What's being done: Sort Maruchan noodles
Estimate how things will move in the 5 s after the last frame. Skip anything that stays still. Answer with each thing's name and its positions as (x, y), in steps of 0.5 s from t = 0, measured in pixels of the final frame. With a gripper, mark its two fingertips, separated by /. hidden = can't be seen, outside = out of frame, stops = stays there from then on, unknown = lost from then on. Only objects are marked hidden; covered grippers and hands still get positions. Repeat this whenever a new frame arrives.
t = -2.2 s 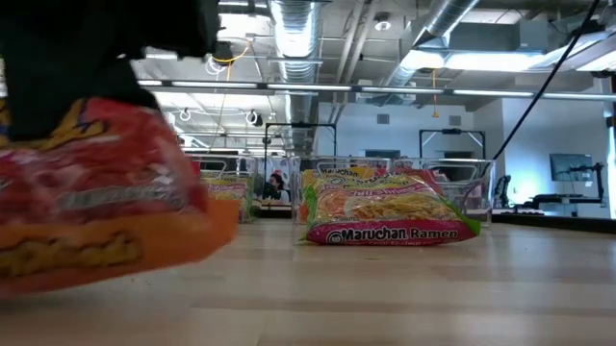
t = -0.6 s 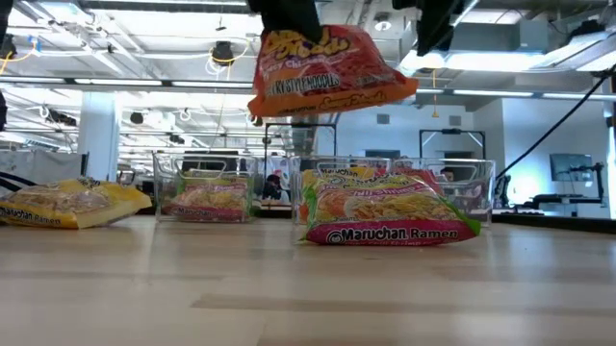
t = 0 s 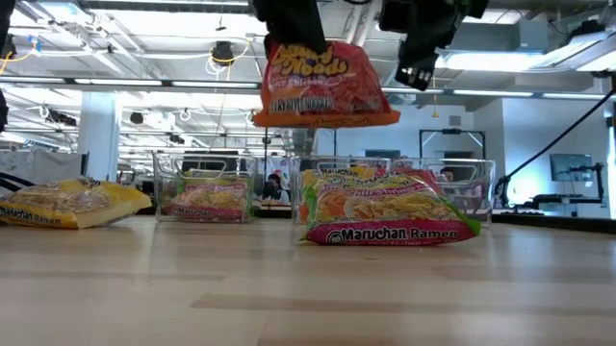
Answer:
red and orange Saucy Noods packet: (323, 86) (318, 91) (317, 94) (307, 103) (296, 161) (256, 207) (256, 207) (256, 207) (252, 201) (248, 195) (244, 189)
pink and green lime chili shrimp ramen packet: (388, 209) (388, 209) (388, 209) (388, 209) (389, 210) (395, 213) (395, 213) (395, 213) (397, 215) stops
robot's left gripper: (322, 50)/(322, 50) (319, 54)/(319, 54) (319, 54)/(319, 54) (317, 55)/(317, 55) (315, 62)/(315, 62) (260, 81)/(260, 81) (211, 112)/(211, 112) (207, 165)/(207, 165) (192, 212)/(192, 212) (214, 203)/(214, 203) (213, 144)/(213, 144)
robot's right gripper: (404, 47)/(399, 67) (374, 37)/(368, 57) (355, 10)/(345, 42) (338, 48)/(330, 81) (329, 90)/(327, 110) (319, 98)/(317, 120) (311, 100)/(312, 134) (293, 133)/(305, 162) (279, 176)/(297, 203) (276, 181)/(280, 188) (274, 162)/(275, 162)

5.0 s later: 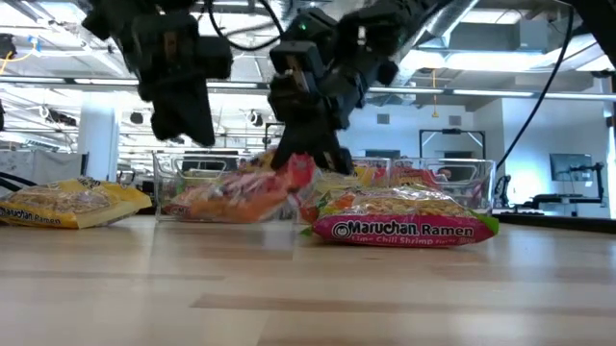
red and orange Saucy Noods packet: (244, 189) (309, 154) (366, 123) (413, 110) (435, 159) (433, 186) (430, 190) stops
robot's left gripper: (213, 144)/(213, 144) (218, 78)/(218, 78) (216, 80)/(216, 80) (212, 84)/(212, 84) (211, 87)/(211, 87) (208, 92)/(208, 92) (203, 98)/(203, 98) (189, 123)/(190, 120) (155, 133)/(160, 124) (112, 138)/(109, 129) (99, 169)/(95, 165)
robot's right gripper: (274, 162)/(275, 162) (315, 109)/(315, 109) (374, 102)/(374, 102) (426, 95)/(426, 95) (440, 146)/(439, 146) (438, 181)/(436, 181) (438, 174)/(433, 172) (446, 138)/(441, 138) (446, 122)/(440, 122) stops

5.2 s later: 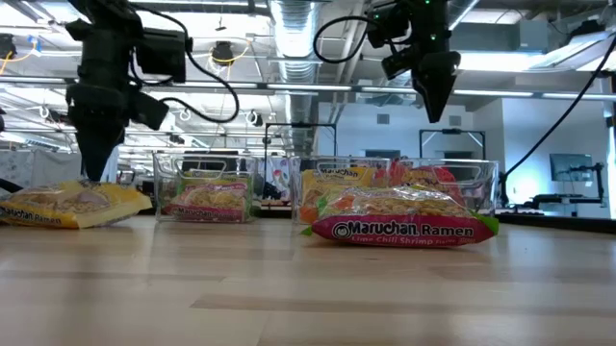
yellow Maruchan ramen packet: (70, 204) (72, 206) (70, 204) (78, 192) (127, 145) (197, 85) (222, 69) (228, 72) (234, 68) (227, 68) (223, 91)
robot's left gripper: (97, 178)/(95, 174) (95, 200)/(94, 198) (88, 204)/(87, 203) (94, 184)/(94, 184) (140, 116)/(140, 116) (206, 52)/(206, 52) (228, 35)/(228, 35) (237, 40)/(237, 40) (246, 34)/(246, 34) stops
robot's right gripper: (439, 122)/(436, 123) (436, 121)/(434, 123) (435, 122)/(433, 123) (434, 122)/(433, 123) (434, 122)/(433, 123) (396, 82)/(398, 101) (336, 22)/(331, 48) outside/(288, 27) (270, 7)/(278, 41) (250, 32)/(262, 64) (249, 67)/(250, 69)

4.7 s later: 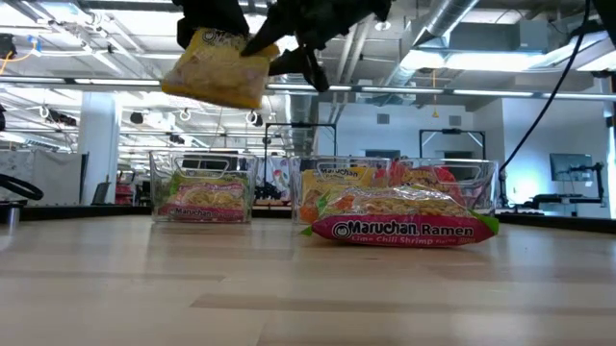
yellow Maruchan ramen packet: (220, 69) (225, 106) (281, 108) (326, 118) (329, 158) (329, 181) (331, 188) stops
robot's left gripper: (248, 32)/(248, 32) (252, 27)/(252, 27) (247, 8)/(247, 8) (224, 25)/(224, 25) (221, 26)/(221, 26) (216, 31)/(216, 31) (216, 31)/(216, 31) (215, 22)/(215, 22) (204, 4)/(204, 4) outside outside
robot's right gripper: (245, 51)/(257, 75) (255, 74)/(255, 75) (294, 65)/(294, 66) (340, 91)/(340, 91) (343, 132)/(343, 132) (339, 166)/(340, 167) (345, 161)/(353, 166) (347, 141)/(357, 147) (359, 82)/(364, 95) (408, 34)/(411, 57) (454, 4)/(459, 35)

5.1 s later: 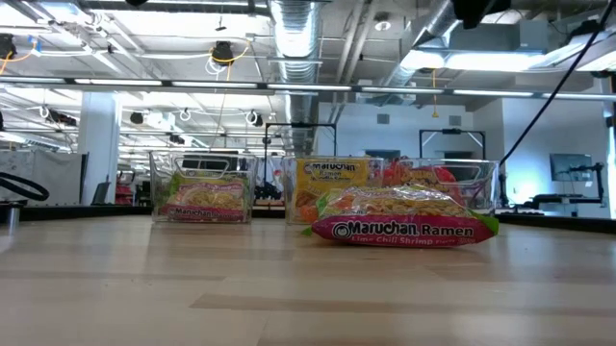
robot's right gripper: outside/(468, 30) outside outside/(461, 29) (472, 118)/(477, 141) (445, 160)/(449, 177) (434, 160)/(433, 177) (406, 155)/(405, 172) (411, 156)/(409, 173) (408, 184)/(405, 197) (419, 219)/(417, 228) (421, 206)/(421, 206)

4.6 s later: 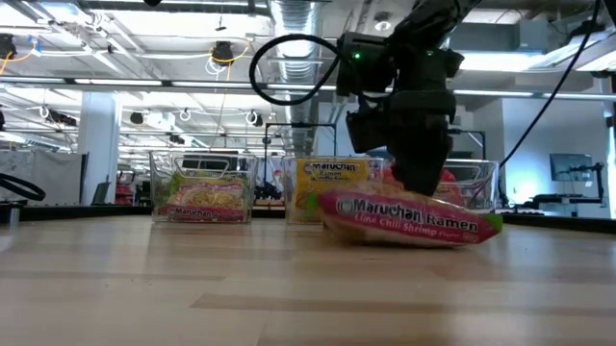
pink and green lime chili shrimp ramen packet: (403, 214) (406, 209) (409, 205) (381, 166) (346, 117) (311, 67) (301, 38) (298, 37) (297, 39) (301, 26) (306, 22)
robot's left gripper: outside outside outside (209, 7)/outside (217, 3)/outside (236, 2)/outside (249, 12)/outside (256, 10)/outside (258, 16)/outside (258, 22)/outside (276, 26)/(274, 1)
robot's right gripper: (418, 220)/(418, 228) (421, 196)/(421, 196) (422, 172)/(422, 173) (388, 114)/(388, 114) (348, 55)/(348, 55) (332, 36)/(332, 36) (324, 14)/(324, 14) (319, 10)/(319, 10) (315, 17)/(315, 17) outside outside

